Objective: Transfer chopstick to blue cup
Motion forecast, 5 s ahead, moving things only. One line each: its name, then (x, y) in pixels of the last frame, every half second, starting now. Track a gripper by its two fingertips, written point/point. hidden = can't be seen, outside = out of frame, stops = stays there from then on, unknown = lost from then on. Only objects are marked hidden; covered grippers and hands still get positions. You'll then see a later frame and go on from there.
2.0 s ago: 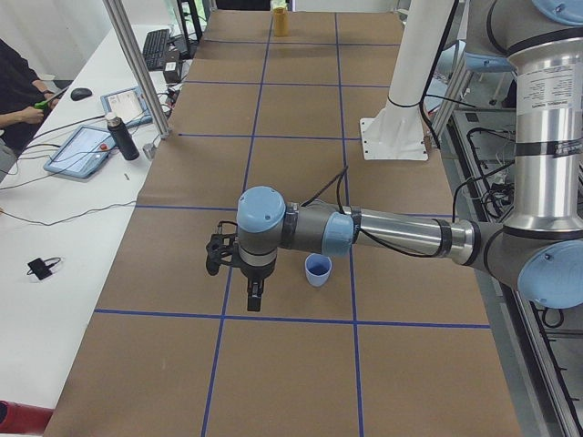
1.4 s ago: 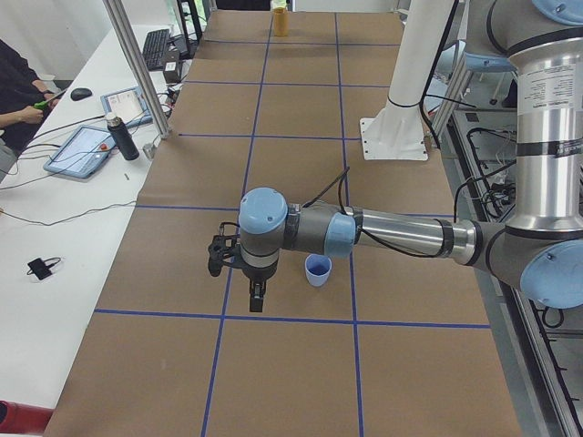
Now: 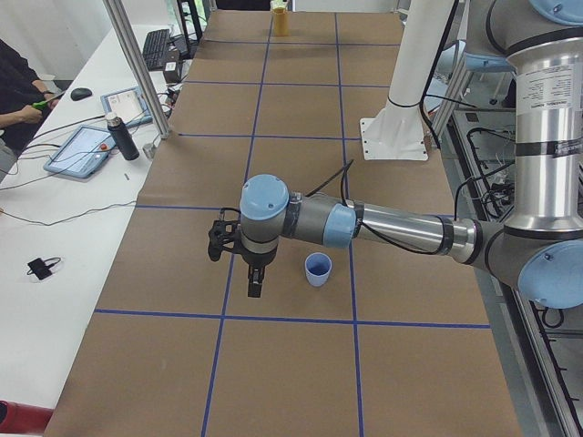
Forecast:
blue cup: (318, 270) (318, 270) (318, 270) (318, 270) (318, 270) (318, 270) (318, 270) (315, 261) (301, 232) (274, 179) (261, 147)
robot's left gripper: (254, 292)/(258, 259) (281, 279)/(279, 249) (305, 272)/(302, 244) (316, 281)/(312, 253) (321, 286)/(317, 259) (323, 289)/(320, 263) (324, 286)/(321, 267) (319, 272)/(319, 271) (304, 248)/(304, 247) (265, 187)/(265, 186) (267, 138)/(267, 137)

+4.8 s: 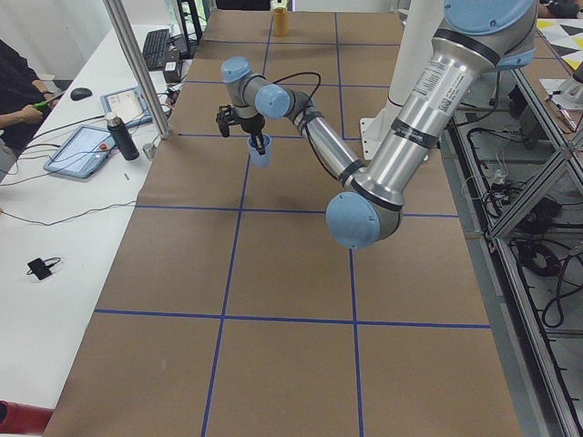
blue cup: (260, 151) (263, 143) (267, 136) (270, 128) stops
robot's left gripper: (262, 155)/(262, 154) (267, 128)/(267, 128) (268, 126)/(267, 126) (273, 129)/(272, 128) (274, 128)/(272, 122) (263, 127)/(258, 112) (256, 132)/(252, 115) (253, 134)/(248, 117) (249, 137)/(244, 120) (246, 136)/(242, 119) (249, 132)/(245, 115)
robot's right gripper: (280, 4)/outside (280, 4)/outside (280, 4)/outside (280, 4)/outside (280, 4)/outside (281, 4)/outside outside outside (277, 1)/outside (280, 5)/(289, 3) (283, 9)/(288, 8)

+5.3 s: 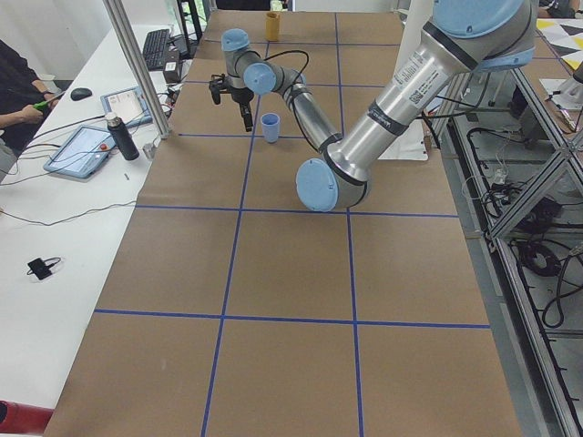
pink chopstick: hidden hidden hidden hidden hidden (251, 13) (266, 49) (275, 70) (282, 88) (281, 99) (280, 109)
robot's left gripper: (249, 131)/(245, 115) (249, 130)/(245, 113) (249, 129)/(245, 111) (250, 128)/(246, 111) (248, 136)/(246, 118) (233, 161)/(233, 142) (228, 181)/(229, 160) (226, 187)/(227, 166) (223, 193)/(225, 172) stops
robot's right gripper: (285, 10)/(286, 9) (288, 10)/(289, 9) (292, 2)/(293, 1) outside outside outside (277, 37)/(278, 36) (294, 61)/(295, 61) (294, 73)/(295, 72) (294, 84)/(295, 83) (290, 93)/(291, 92)

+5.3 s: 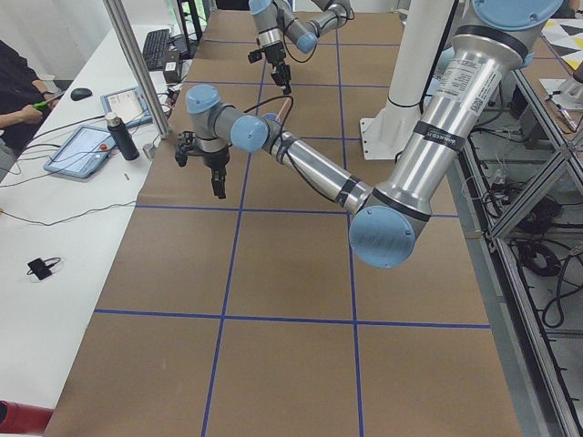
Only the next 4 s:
robot's left gripper: (222, 198)/(224, 176) (223, 197)/(224, 175) (219, 201)/(222, 179) (200, 247)/(211, 222) (203, 288)/(213, 259) (212, 315)/(222, 284) (225, 328)/(232, 296) stops
robot's right gripper: (286, 96)/(288, 94) (270, 94)/(277, 89) (254, 62)/(257, 57) (265, 32)/(262, 25) (290, 9)/(286, 2) (294, 6)/outside (290, 4)/outside stops

